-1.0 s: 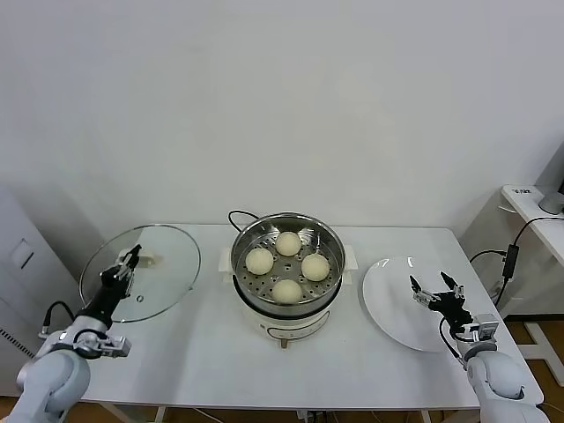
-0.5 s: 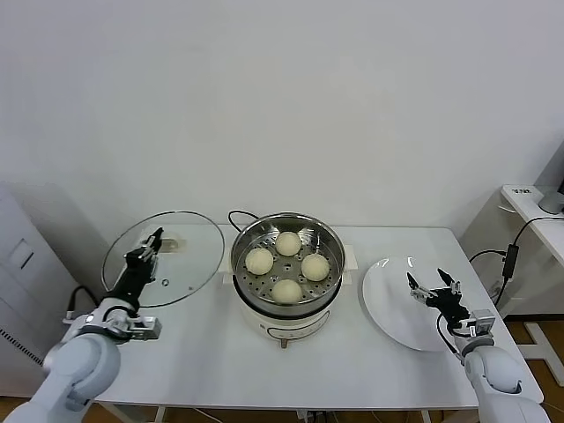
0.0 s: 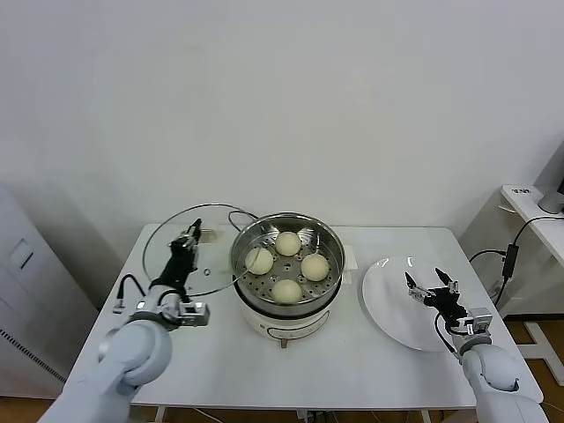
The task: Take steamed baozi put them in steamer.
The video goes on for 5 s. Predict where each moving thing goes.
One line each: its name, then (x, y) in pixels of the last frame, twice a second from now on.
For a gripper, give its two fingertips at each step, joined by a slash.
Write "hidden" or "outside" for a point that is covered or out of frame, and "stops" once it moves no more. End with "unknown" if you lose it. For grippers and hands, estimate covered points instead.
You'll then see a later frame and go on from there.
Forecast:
glass lid with white handle: (203, 250) (234, 247) (254, 247) (272, 249) (283, 254) (287, 258) stops
robot's left gripper: (195, 222)/(196, 223) (230, 217)/(231, 219) (253, 217)/(253, 218) (270, 220)/(270, 222) (284, 223)/(284, 225) (287, 228)/(287, 230) (285, 231)/(285, 233) (277, 229)/(281, 246) (262, 212)/(293, 242) (158, 218)/(195, 227) (131, 253)/(165, 255)

